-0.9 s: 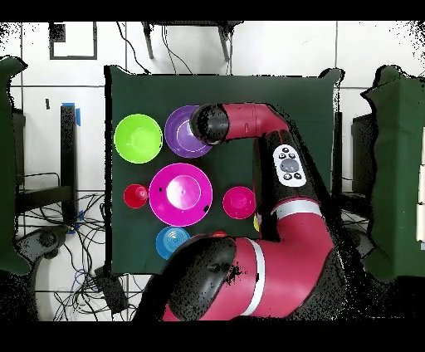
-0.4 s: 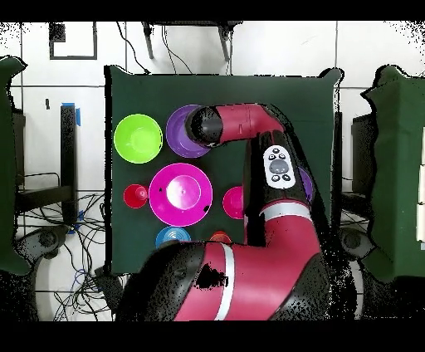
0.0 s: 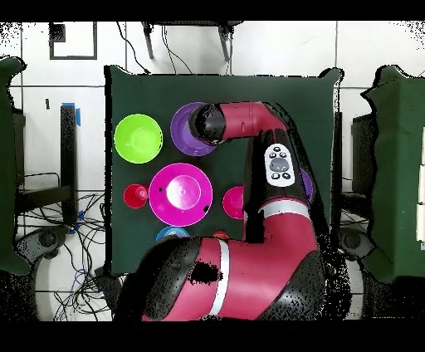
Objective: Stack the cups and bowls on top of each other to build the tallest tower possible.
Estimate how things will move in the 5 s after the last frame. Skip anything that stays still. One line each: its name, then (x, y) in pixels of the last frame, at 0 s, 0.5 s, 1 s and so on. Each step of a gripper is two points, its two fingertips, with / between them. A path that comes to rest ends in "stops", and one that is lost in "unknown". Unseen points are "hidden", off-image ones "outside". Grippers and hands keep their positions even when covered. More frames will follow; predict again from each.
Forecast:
purple bowl: (197, 129) (216, 110) (245, 97) (260, 93) (259, 92) (256, 91) (247, 89) (228, 88) (215, 85) (215, 84) (217, 100)
gripper: (218, 122)/(219, 121) (240, 105)/(240, 105) (265, 96)/(272, 97) (267, 100)/(279, 102) (268, 100)/(280, 102) (265, 102)/(276, 104) (251, 104)/(263, 106) (232, 102)/(243, 103) (234, 97)/(236, 97) (234, 99)/(236, 99) (241, 107)/(241, 107)

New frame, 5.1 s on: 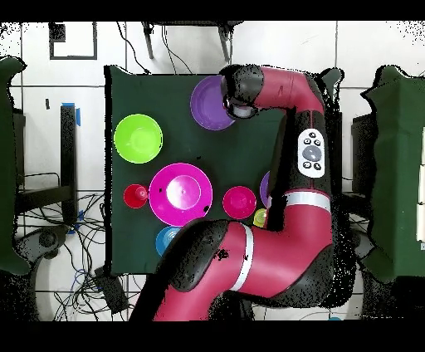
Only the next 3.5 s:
purple bowl: (218, 103) (223, 109) stops
gripper: (241, 109)/(241, 109) (238, 112)/(250, 114) (240, 119)/(253, 120) (236, 131)/(248, 132) (226, 143)/(239, 144) (205, 156)/(218, 155) (173, 164)/(186, 163) (168, 167)/(181, 168)

